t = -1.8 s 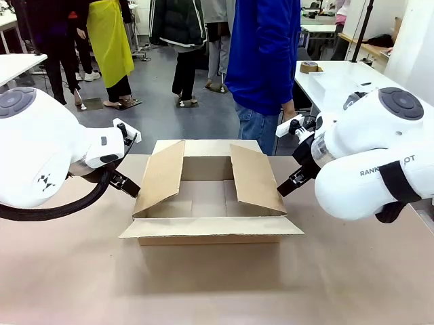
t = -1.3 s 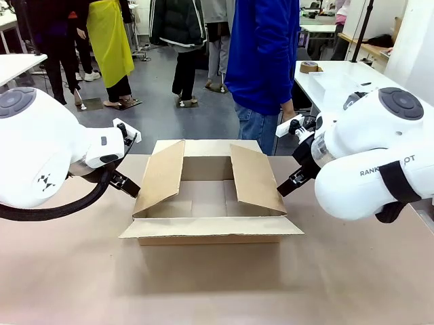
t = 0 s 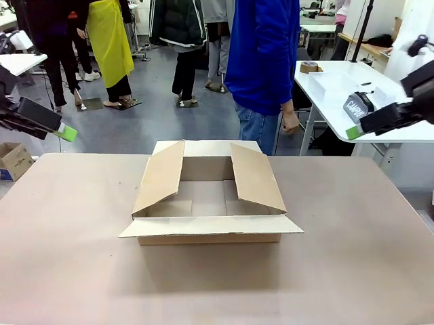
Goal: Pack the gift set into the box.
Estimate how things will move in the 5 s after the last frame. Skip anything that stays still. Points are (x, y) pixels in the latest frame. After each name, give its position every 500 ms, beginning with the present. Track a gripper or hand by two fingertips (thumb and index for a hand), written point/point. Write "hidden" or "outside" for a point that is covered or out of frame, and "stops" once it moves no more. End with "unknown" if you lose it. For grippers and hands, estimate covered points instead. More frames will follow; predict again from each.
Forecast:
hand on the left: (298, 126)/(294, 131) (295, 125)/(290, 130) (288, 126)/(283, 130) (288, 129)/(283, 133) (298, 133)/(292, 137) (302, 132)/(297, 137) (302, 132)/(297, 136) (301, 130)/(297, 135) (298, 130)/(293, 135) stops
hand on the right: outside (313, 64)/(316, 68) (345, 61)/(352, 64) (359, 77)/(369, 79) (362, 83)/(369, 84) (356, 74)/(363, 75) (345, 68)/(353, 70) (332, 77)/(339, 79) outside outside outside
robot's left gripper: (75, 138)/(49, 136) (80, 142)/(57, 142) outside outside outside (55, 115)/(63, 150) (123, 127)/(114, 155) (173, 127)/(148, 153) (188, 131)/(159, 153) (190, 133)/(160, 153) (199, 150)/(166, 155)
robot's right gripper: (372, 133)/(347, 134) (379, 136)/(355, 135) outside outside outside (377, 154)/(366, 134) (321, 154)/(300, 144) (283, 160)/(258, 156) (268, 169)/(239, 162) stops

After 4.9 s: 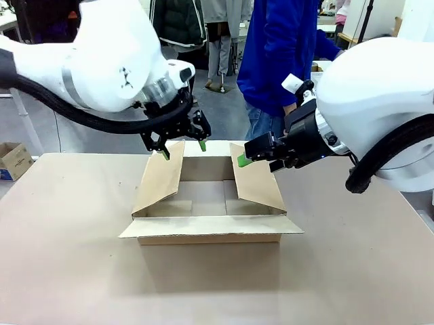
hand on the left: (298, 129)/(293, 135) (298, 130)/(293, 135) (298, 130)/(294, 136) (296, 131)/(291, 137) (289, 133)/(284, 138) (291, 134)/(285, 139) (297, 134)/(292, 139) (296, 132)/(291, 138) stops
hand on the right: outside outside (324, 82)/(332, 85) (327, 81)/(335, 83) outside outside (344, 70)/(353, 73) (338, 75)/(346, 79) (330, 83)/(337, 86) outside (342, 74)/(350, 78)
robot's left gripper: (204, 148)/(171, 156) (185, 151)/(150, 149) (193, 164)/(160, 163) (182, 164)/(149, 162) (166, 153)/(132, 149) (148, 146)/(113, 147) (128, 145)/(93, 153) (114, 159)/(82, 172) (97, 168)/(65, 182) (101, 166)/(70, 180) (101, 166)/(70, 180)

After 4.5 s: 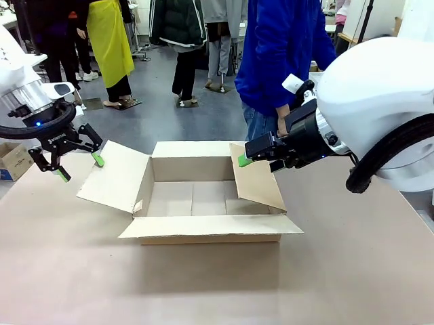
white plastic basket: (334, 87) (334, 87) hidden hidden hidden hidden hidden hidden hidden (307, 81) (301, 86)
small white rectangular case: hidden hidden hidden hidden hidden hidden hidden hidden hidden (327, 81) (319, 88)
hand on the left: (291, 131)/(285, 137) (294, 132)/(289, 137) outside outside outside outside outside outside outside (292, 72)/(295, 87) (282, 76)/(283, 91)
hand on the right: outside (342, 74)/(350, 78) outside outside (334, 73)/(342, 78) outside outside outside outside (327, 65)/(336, 70) (325, 70)/(333, 76)
robot's right gripper: (269, 170)/(240, 162) (269, 170)/(240, 162) (263, 160)/(229, 168) (290, 166)/(254, 176) (273, 162)/(238, 173) (256, 171)/(225, 183) (256, 171)/(225, 183) (266, 169)/(234, 180) (291, 161)/(256, 168) (333, 162)/(297, 163) (335, 173)/(302, 167)

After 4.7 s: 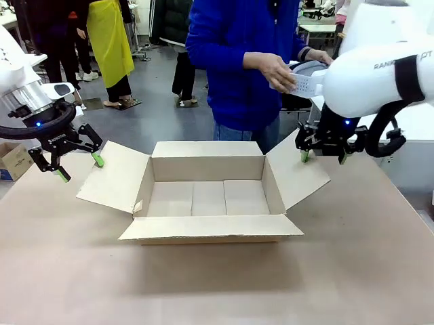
white plastic basket: (307, 81) (298, 89) (289, 98) (257, 102) (219, 133) (209, 178) (210, 194) stops
gray zippered pencil case: (307, 73) (296, 81) (284, 89) (250, 92) (211, 123) (200, 172) (201, 191) stops
small white rectangular case: (327, 81) (313, 92) (300, 103) (261, 108) (220, 142) (211, 191) (213, 209) stops
black pen: hidden hidden hidden (268, 106) (253, 136) (245, 182) (245, 200) stops
hand on the left: (292, 72)/(295, 87) (274, 78)/(275, 95) (257, 85)/(255, 102) (219, 84)/(212, 95) (172, 110)/(164, 118) (157, 160)/(150, 170) (178, 152)/(172, 163) (181, 143)/(176, 152) (174, 149)/(169, 157) (172, 148)/(167, 156) (168, 144)/(165, 157)
hand on the right: (327, 65)/(336, 70) (324, 74)/(331, 80) (321, 83)/(327, 90) (297, 88)/(303, 99) (269, 119)/(275, 128) (259, 164)/(267, 171) (248, 147)/(252, 162) (255, 141)/(258, 153) (264, 152)/(268, 159) (262, 152)/(266, 160) (261, 146)/(262, 159)
robot's left gripper: (101, 166)/(70, 180) (101, 166)/(70, 180) (101, 166)/(70, 180) (101, 166)/(70, 180) (101, 166)/(70, 180) (101, 166)/(70, 180) (101, 166)/(70, 180) (101, 165)/(70, 179) outside outside outside
robot's right gripper: (339, 163)/(304, 160) (335, 168)/(302, 164) (337, 166)/(303, 162) (337, 166)/(303, 162) (337, 166)/(303, 162) (337, 166)/(303, 162) (337, 166)/(303, 162) (337, 166)/(303, 162) (409, 164)/(397, 139) (419, 176)/(415, 148) (422, 172)/(416, 144)

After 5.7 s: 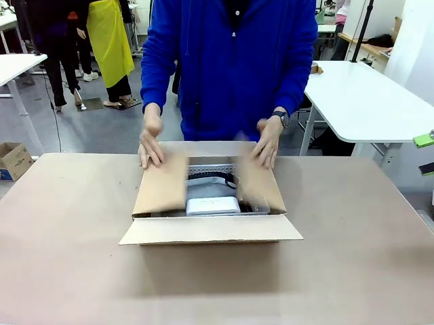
brown cardboard box: (210, 195) (210, 196) (210, 199) (211, 201) (216, 206) (210, 208) stops
hand on the left: (157, 133)/(163, 162) (142, 151)/(157, 178) (110, 190)/(121, 222) (163, 189)/(145, 218) (178, 168)/(148, 185) (194, 153)/(166, 168) stops
hand on the right: (260, 125)/(253, 156) (263, 146)/(257, 159) (244, 158)/(260, 162) (223, 160)/(218, 155) (239, 172)/(252, 179) (246, 180)/(261, 197) (241, 160)/(257, 179) stops
robot's left gripper: outside outside outside outside outside outside outside (80, 166)/(97, 173) (94, 172)/(111, 177) (131, 162)/(147, 151) (140, 170)/(154, 154)
robot's right gripper: (422, 172)/(416, 144) (422, 172)/(416, 144) (422, 172)/(416, 144) (422, 172)/(416, 144) (422, 172)/(416, 144) (422, 172)/(416, 144) (422, 172)/(416, 144) (309, 161)/(303, 156) (306, 163)/(302, 161) (240, 131)/(240, 148) (239, 132)/(239, 150)

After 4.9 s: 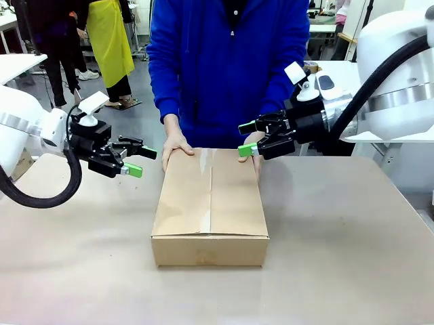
hand on the left: (194, 153)/(165, 171) (194, 153)/(165, 171) (194, 153)/(165, 171) (194, 153)/(165, 171) (193, 154)/(165, 171) (193, 154)/(165, 171) (191, 153)/(166, 167) (195, 151)/(176, 161) (215, 152)/(200, 161) (234, 153)/(224, 160) (246, 154)/(239, 159)
hand on the right: (241, 160)/(258, 181) (241, 160)/(258, 181) (241, 160)/(258, 181) (241, 160)/(257, 180) (241, 160)/(257, 180) (241, 160)/(257, 179) (242, 159)/(257, 174) (253, 144)/(264, 153) (274, 114)/(284, 119) (294, 83)/(304, 86) (307, 65)/(316, 66)
robot's left gripper: (143, 174)/(157, 156) (142, 167)/(155, 151) (180, 179)/(182, 155) (196, 191)/(196, 168) (190, 195)/(192, 173) (182, 193)/(183, 171) stops
robot's right gripper: (239, 132)/(239, 150) (231, 143)/(237, 161) (228, 170)/(233, 189) (230, 173)/(233, 193) stops

